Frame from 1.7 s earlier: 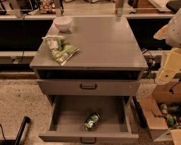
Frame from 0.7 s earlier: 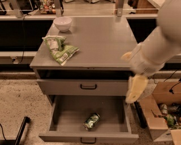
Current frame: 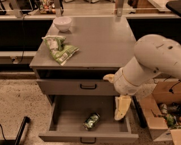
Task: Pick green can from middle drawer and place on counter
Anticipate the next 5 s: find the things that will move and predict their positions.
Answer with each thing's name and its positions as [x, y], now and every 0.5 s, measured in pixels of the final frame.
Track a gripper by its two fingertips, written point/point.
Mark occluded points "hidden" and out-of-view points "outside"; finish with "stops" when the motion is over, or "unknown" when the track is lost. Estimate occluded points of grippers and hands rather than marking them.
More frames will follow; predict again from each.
robot gripper: [103, 78]/[117, 120] [91, 86]/[112, 122] [89, 87]/[113, 121] [89, 94]/[116, 125] [86, 96]/[116, 125] [81, 98]/[111, 123] [75, 104]/[104, 122] [73, 109]/[102, 123] [76, 113]/[102, 126] [77, 117]/[102, 129] [78, 117]/[103, 129]

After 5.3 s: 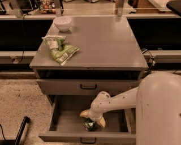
green can: [92, 122] [91, 122] [91, 122] [91, 123] [91, 122] [91, 120] [92, 117] [92, 111] [94, 105] [96, 94] [98, 81]
robot gripper: [80, 116]/[104, 127] [83, 117]/[101, 127] [85, 119]/[98, 126] [86, 119]/[98, 127] [87, 118]/[97, 126] [88, 115]/[96, 124] [89, 111]/[96, 121] [89, 105]/[97, 116] [91, 98]/[100, 108] [93, 87]/[102, 98] [94, 75]/[104, 86]

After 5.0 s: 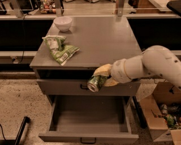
green can: [98, 81] [102, 79] [105, 77] [106, 79] [112, 83] [112, 81] [113, 79] [113, 69] [111, 59] [105, 55] [102, 53]
robot gripper: [94, 75]/[104, 86] [96, 73]/[108, 83] [98, 71]/[111, 81] [100, 72]/[113, 82] [105, 76]/[119, 86] [105, 73]/[119, 84] [106, 71]/[120, 82] [106, 61]/[121, 72] [104, 52]/[119, 63] [99, 48]/[113, 58] [97, 46]/[111, 56]

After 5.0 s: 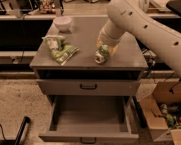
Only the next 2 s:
green can: [102, 53] [99, 52] [98, 51] [101, 52] [101, 52]
robot gripper: [97, 46]/[111, 56] [93, 44]/[109, 57] [88, 41]/[113, 59] [88, 38]/[118, 60] [92, 35]/[121, 59]

